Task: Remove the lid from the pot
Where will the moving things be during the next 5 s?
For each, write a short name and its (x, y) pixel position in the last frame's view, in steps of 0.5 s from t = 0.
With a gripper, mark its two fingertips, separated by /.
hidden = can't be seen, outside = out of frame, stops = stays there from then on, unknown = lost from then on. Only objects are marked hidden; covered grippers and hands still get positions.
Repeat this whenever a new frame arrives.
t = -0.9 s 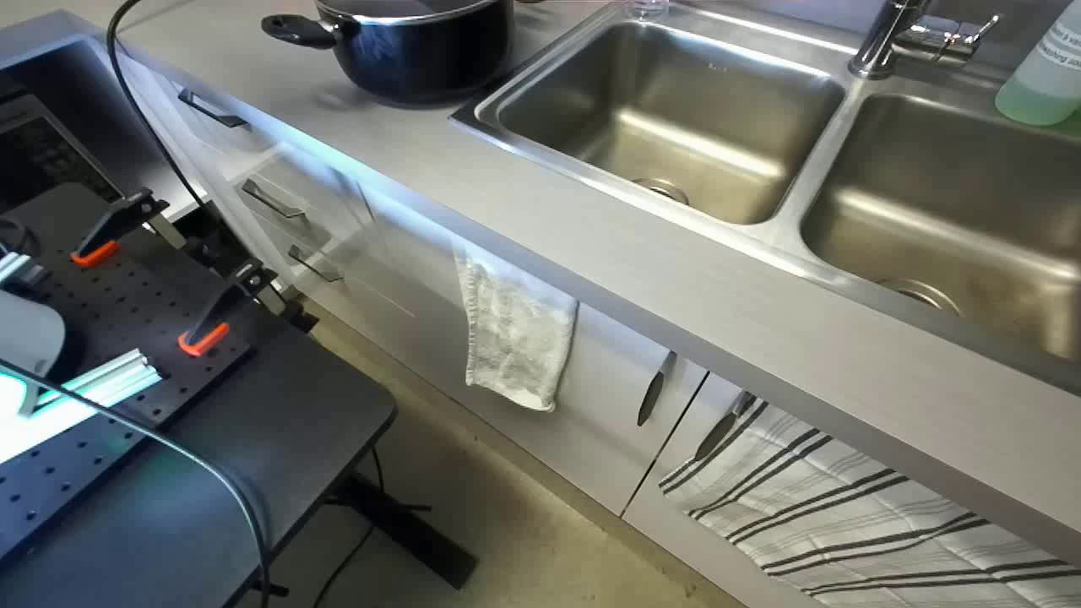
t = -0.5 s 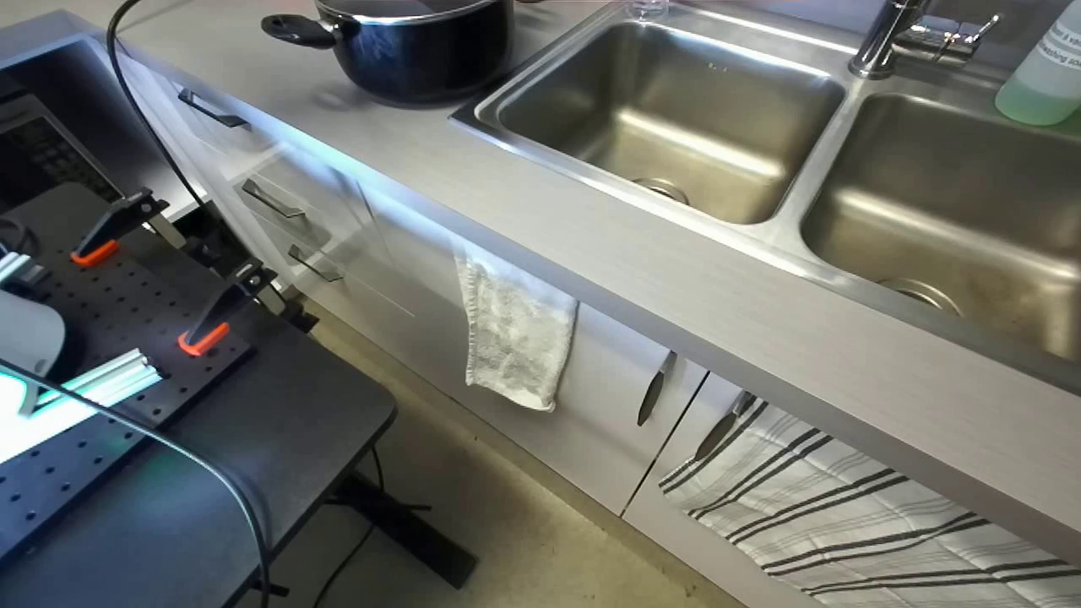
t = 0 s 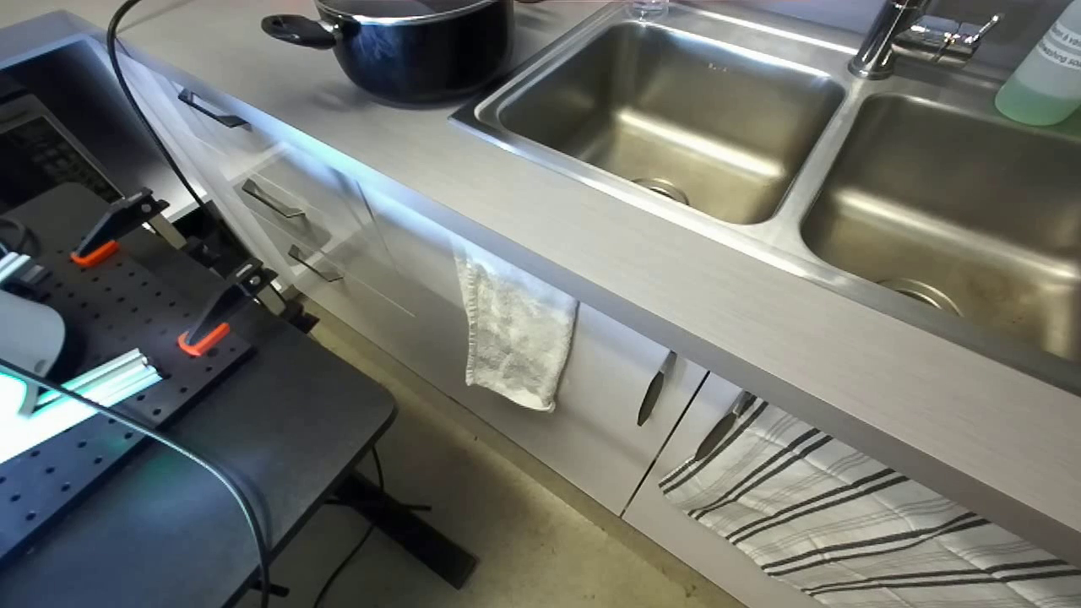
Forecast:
black robot gripper: outside outside outside (363, 10)/(432, 0) (389, 13)/(425, 0) (404, 14)/(422, 4) (405, 15)/(426, 5) (405, 15)/(426, 5) outside outside outside

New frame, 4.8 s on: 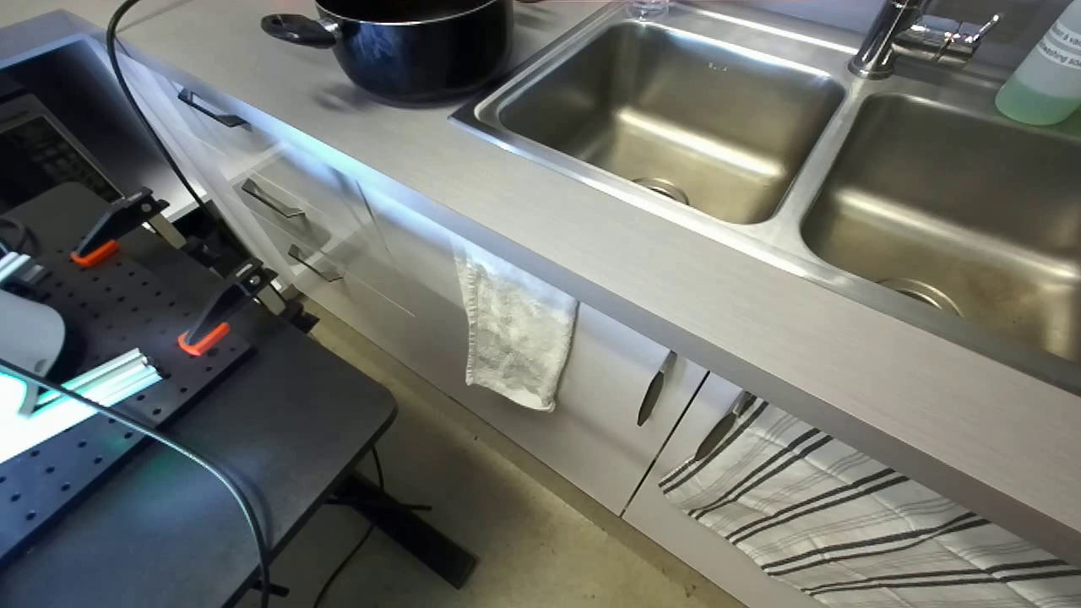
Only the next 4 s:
glass pot lid: hidden hidden hidden (240, 12) (251, 22) (260, 31) stops

